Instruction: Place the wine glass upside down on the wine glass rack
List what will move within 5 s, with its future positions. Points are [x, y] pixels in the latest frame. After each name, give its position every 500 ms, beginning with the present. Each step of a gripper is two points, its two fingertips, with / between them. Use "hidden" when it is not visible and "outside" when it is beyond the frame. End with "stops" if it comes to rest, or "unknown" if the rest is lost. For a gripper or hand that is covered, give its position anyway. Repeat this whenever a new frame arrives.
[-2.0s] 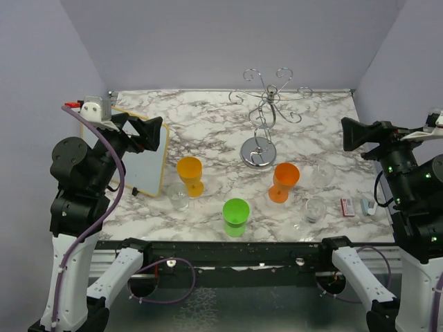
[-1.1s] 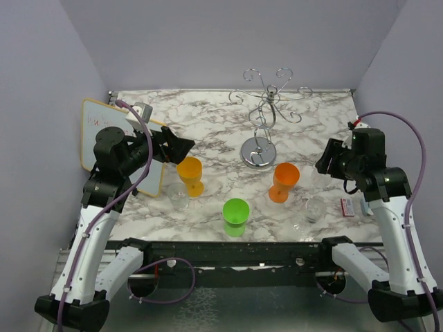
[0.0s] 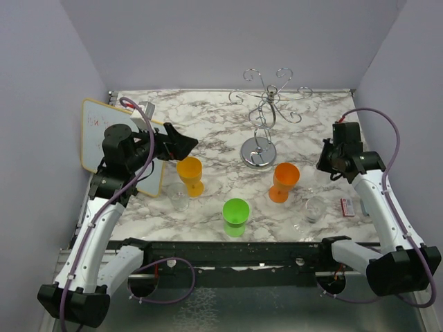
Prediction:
clear wine glass: [320, 176] [345, 140] [368, 111] [368, 98] [364, 95] [358, 95] [356, 93] [308, 73] [234, 70] [199, 109] [213, 118]
robot's left gripper: [178, 138]/[197, 140] [186, 118]/[201, 114] [213, 78]/[223, 71] [296, 86]/[309, 83] [335, 89]/[345, 84] [345, 78]/[348, 75] [351, 75]/[351, 75] [307, 56]/[307, 56] [235, 51]/[235, 51] [200, 101]/[200, 101] [217, 115]/[217, 115]
robot's right gripper: [320, 165]/[321, 165] [347, 131]/[347, 132] [376, 113]/[377, 113] [382, 112]/[382, 111] [377, 114]/[377, 114] [371, 116]/[371, 116] [370, 120]/[371, 119] [356, 117]/[365, 114] [314, 101]/[326, 100] [304, 112]/[317, 111] [300, 120]/[313, 121]

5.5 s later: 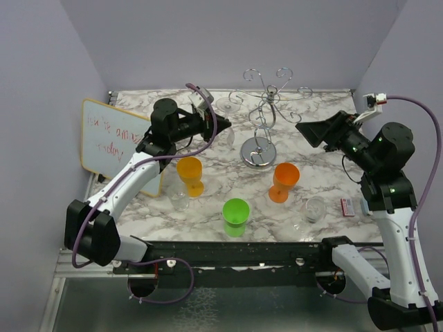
clear wine glass: [225, 127] [233, 126] [238, 124] [240, 122] [239, 116] [235, 114] [229, 115] [232, 119] stops
robot's left gripper: [230, 122]/[230, 122] [239, 119]/[239, 119] [244, 118]/[244, 118] [247, 115]/[247, 115] [245, 106]/[245, 106] [238, 104]/[238, 104] [233, 105]/[233, 105] [237, 115]/[239, 117] [226, 114]/[238, 125] [205, 115]/[224, 121] [200, 131]/[219, 135]
robot's right gripper: [298, 124]/[310, 125] [298, 129]/[309, 130] [296, 134]/[308, 136] [296, 135]/[308, 137] [296, 136]/[308, 139] [297, 137]/[308, 140] [296, 137]/[308, 140] [295, 132]/[304, 139] [293, 125]/[298, 135] [296, 113]/[297, 121] [295, 112]/[295, 113]

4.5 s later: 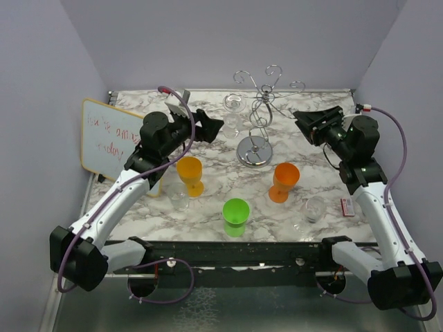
orange wine glass: [284, 182] [284, 182] [284, 182] [284, 182] [284, 182] [284, 182] [284, 182] [284, 182] [284, 182] [283, 175] [276, 160]
chrome wine glass rack: [261, 117] [260, 116] [256, 115] [251, 111] [251, 109] [255, 109] stops
robot's left gripper: [205, 115]/[223, 121] [200, 132]/[219, 135] [202, 135]/[220, 138] [204, 137]/[221, 140] [203, 139]/[221, 142] [201, 137]/[220, 140] [196, 141]/[215, 148] [197, 150]/[216, 156] [200, 156]/[218, 161] [206, 158]/[222, 164] [209, 159]/[224, 160]
robot's right gripper: [296, 112]/[297, 120] [294, 112]/[294, 113] [290, 107]/[290, 108] [284, 96]/[284, 97] [291, 97]/[291, 97] [295, 98]/[296, 108] [302, 125]/[314, 133] [304, 161]/[318, 165] [298, 175]/[312, 179] [297, 172]/[299, 173] [298, 157]/[298, 157]

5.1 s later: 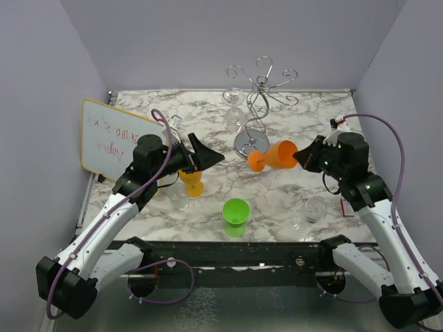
orange wine glass: [275, 156] [263, 154] [264, 147] [261, 152] [257, 157] [251, 160] [241, 163] [243, 157] [249, 155] [255, 155] [264, 153]
robot's left gripper: [210, 159]/[224, 156] [228, 169]/[234, 152] [247, 161]/[250, 144] [246, 147]/[246, 139] [247, 146]/[247, 145] [238, 149]/[238, 149] [236, 146]/[236, 146] [252, 147]/[252, 147] [259, 149]/[259, 149] [265, 151]/[265, 151] [259, 145]/[266, 162]
robot's right gripper: [295, 154]/[295, 154] [286, 153]/[286, 153] [287, 149]/[287, 149] [284, 153]/[284, 153] [280, 157]/[280, 157] [277, 168]/[285, 161] [283, 170]/[291, 164] [278, 139]/[279, 143] [269, 134]/[269, 140] [266, 141]/[266, 143] [268, 144]/[268, 144]

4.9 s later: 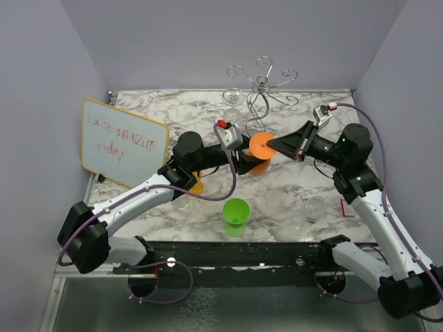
orange wine glass: [260, 154] [281, 152] [310, 143] [328, 125] [311, 98] [295, 97] [286, 104] [289, 112] [299, 111] [296, 118] [280, 120]
robot's left gripper: [262, 145]/[267, 158] [234, 148]/[247, 167] [219, 152]/[235, 165] [216, 151]/[233, 163] stops
robot's right gripper: [268, 143]/[268, 143] [282, 140]/[283, 140] [302, 132]/[302, 132] [324, 109]/[324, 109] [312, 84]/[312, 84] [293, 88]/[294, 88] [285, 94]/[286, 94] [288, 100]/[289, 100] [300, 97]/[300, 97] [302, 96]/[304, 98] [302, 101]/[307, 108]

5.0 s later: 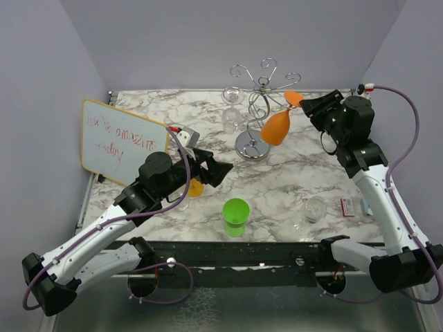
slim clear wine glass: [309, 214] [309, 214] [309, 214] [309, 214] [308, 213] [303, 208] [298, 200] [290, 174] [285, 151] [281, 148] [271, 143]
robot's left gripper: [215, 154]/[232, 164] [211, 153]/[230, 164] [214, 153]/[234, 164] [216, 154]/[236, 165] [215, 155]/[235, 166] [213, 153]/[233, 164] [213, 154]/[233, 164] [217, 158]/[236, 162] [234, 157]/[247, 150] [243, 162]/[253, 149] [235, 160]/[244, 145]
robot's right gripper: [302, 101]/[307, 108] [313, 117]/[324, 127] [312, 161]/[327, 169] [305, 194]/[312, 198] [300, 206]/[309, 211] [302, 204]/[305, 206] [305, 198]/[307, 199] [296, 169]/[297, 169] [295, 153]/[296, 153] [291, 155]/[292, 155] [283, 148]/[284, 148]

